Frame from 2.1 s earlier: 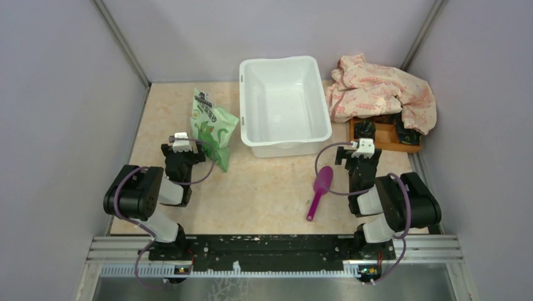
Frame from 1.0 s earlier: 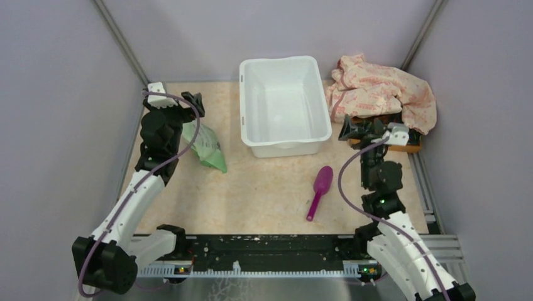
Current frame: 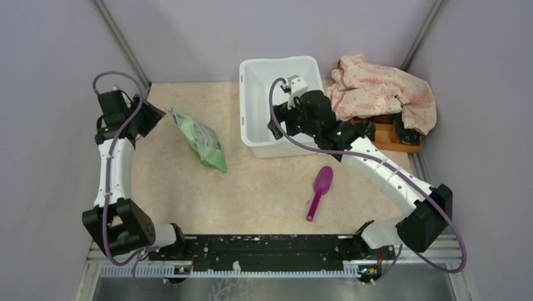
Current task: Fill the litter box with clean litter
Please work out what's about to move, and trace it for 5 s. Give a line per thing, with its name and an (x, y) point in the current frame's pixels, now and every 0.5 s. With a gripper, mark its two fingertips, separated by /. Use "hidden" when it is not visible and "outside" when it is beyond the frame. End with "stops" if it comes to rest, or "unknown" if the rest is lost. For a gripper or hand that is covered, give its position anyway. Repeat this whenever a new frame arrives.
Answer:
robot's left gripper: (156, 122)/(165, 112) (162, 121)/(173, 104) (168, 117)/(177, 103) (173, 104)/(180, 96) (174, 109)/(186, 100) (177, 111)/(182, 107) (175, 112)/(180, 109) (171, 115)/(176, 112) (157, 114)/(179, 104) (156, 114)/(176, 103) (161, 116)/(176, 109)
robot's right gripper: (269, 125)/(288, 116) (272, 141)/(290, 131) (270, 141)/(288, 132) (272, 148)/(289, 138) (272, 149)/(289, 139) (272, 151)/(289, 141) (271, 152)/(288, 142) (271, 153)/(287, 142) (270, 155)/(287, 145) stops

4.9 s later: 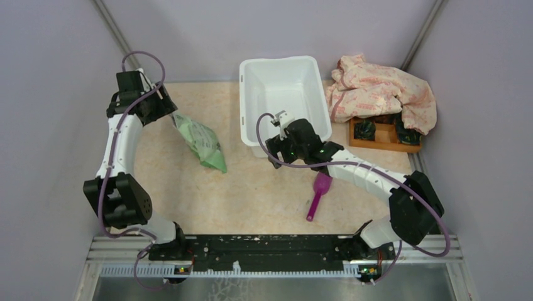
pale gray bag clip: (173, 120) (172, 120) (170, 121) (169, 120) (165, 130) (173, 163) (182, 174) stops
robot's left gripper: (160, 115)/(176, 108) (166, 115)/(174, 112) (168, 113)/(171, 111) (168, 112)/(168, 112) (156, 112)/(156, 112) (166, 161)/(171, 158) (167, 166)/(180, 157) (146, 155)/(166, 139) (169, 144)/(186, 128) (186, 134)/(205, 122) (198, 128)/(198, 128)
robot's right gripper: (269, 158)/(285, 148) (269, 159)/(285, 149) (268, 161)/(284, 151) (268, 162)/(284, 151) (268, 164)/(283, 154) (262, 161)/(276, 150) (249, 153)/(265, 140) (196, 134)/(212, 119) (217, 150)/(233, 136) (241, 146)/(258, 133) (260, 148)/(278, 136)

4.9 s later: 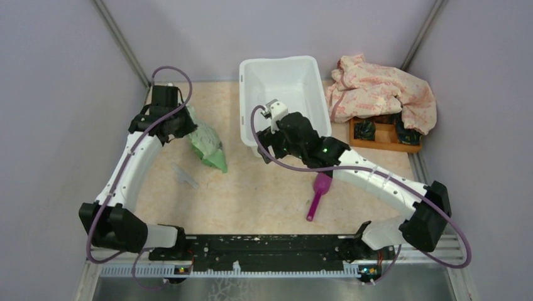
green litter bag: (204, 141) (222, 161) (220, 177) (240, 184) (251, 182) (249, 167) (242, 160) stops
robot's left gripper: (196, 128)/(196, 128) (215, 144)/(215, 144) (215, 159)/(215, 159) (231, 168)/(231, 168) (247, 164)/(247, 164) (242, 146)/(244, 148) (200, 131)/(218, 133) (200, 134)/(217, 135) (193, 136)/(211, 136) (196, 137)/(212, 137) (192, 134)/(209, 133)
robot's right gripper: (259, 149)/(276, 137) (269, 145)/(287, 134) (270, 148)/(288, 137) (279, 142)/(297, 131) (282, 145)/(302, 131) (274, 152)/(291, 133) (264, 148)/(276, 124) (249, 137)/(257, 112) (244, 146)/(247, 122) (242, 137)/(242, 137) (247, 139)/(247, 138)

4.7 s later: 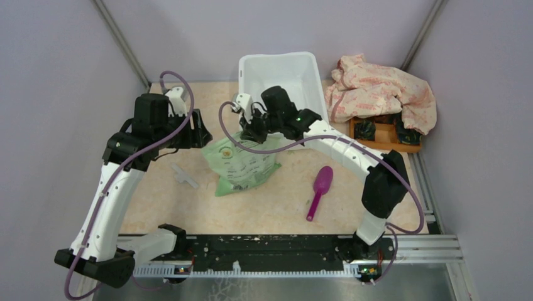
green litter bag: (242, 162) (247, 162) (250, 158) (255, 152) (257, 150) stops
robot's left gripper: (195, 136)/(211, 136) (192, 133)/(208, 132) (193, 132)/(209, 132) (192, 128)/(209, 127) (196, 132)/(213, 131) (201, 132)/(216, 131) (203, 131)/(218, 130) (205, 133)/(219, 132) (206, 133)/(220, 132) (205, 141)/(219, 139) (206, 144)/(220, 142)
robot's right gripper: (241, 138)/(241, 137) (249, 135)/(249, 135) (250, 132)/(250, 132) (244, 111)/(244, 111) (255, 122)/(258, 120) (281, 126)/(282, 126) (279, 132)/(279, 132) (277, 132)/(277, 131) (274, 131)/(276, 128) stops

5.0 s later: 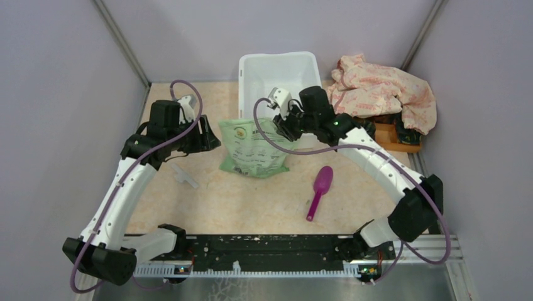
green litter bag: (257, 148) (256, 148) (256, 147) (256, 149) (254, 156) (252, 162) (248, 165) (241, 163) (236, 161) stops
robot's left gripper: (206, 144)/(220, 143) (206, 145)/(220, 144) (206, 145)/(220, 144) (197, 145)/(218, 141) (204, 144)/(221, 136) (211, 143)/(225, 135) (213, 151)/(227, 143) (213, 154)/(227, 146) (195, 150)/(209, 140) stops
robot's right gripper: (277, 132)/(280, 126) (275, 136)/(279, 129) (274, 140)/(278, 133) (266, 140)/(267, 138) (263, 152)/(263, 152) (259, 178)/(259, 178) (264, 181)/(268, 178) (246, 172)/(251, 168) (232, 182)/(234, 181) (232, 182)/(239, 178) (252, 173)/(259, 168)

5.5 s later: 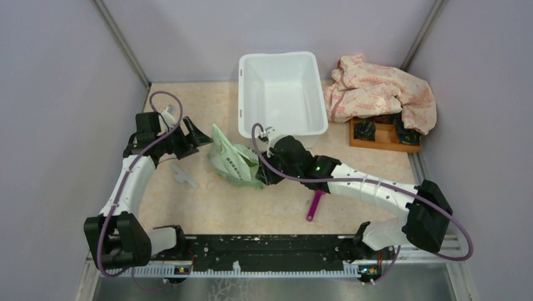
purple scoop: (320, 191) (320, 191) (320, 191) (320, 191) (318, 193) (296, 185) (269, 175) (251, 172) (240, 172) (234, 172) (231, 172)
robot's left gripper: (198, 149)/(212, 140) (198, 148)/(213, 139) (191, 136)/(207, 129) (190, 137)/(206, 130) (190, 140)/(206, 134) (198, 137)/(210, 137) (208, 132)/(212, 142) (207, 130)/(210, 146) (206, 124)/(210, 143) (211, 131)/(208, 156) (216, 137)/(212, 161)
robot's right gripper: (256, 176)/(261, 173) (272, 172)/(277, 170) (306, 188)/(329, 190) (313, 195)/(332, 200) (312, 196)/(323, 199) (308, 179)/(311, 179) (269, 180)/(270, 178) (252, 181)/(250, 180) (247, 188)/(243, 186) (241, 187)/(238, 185) (234, 183)/(232, 182)

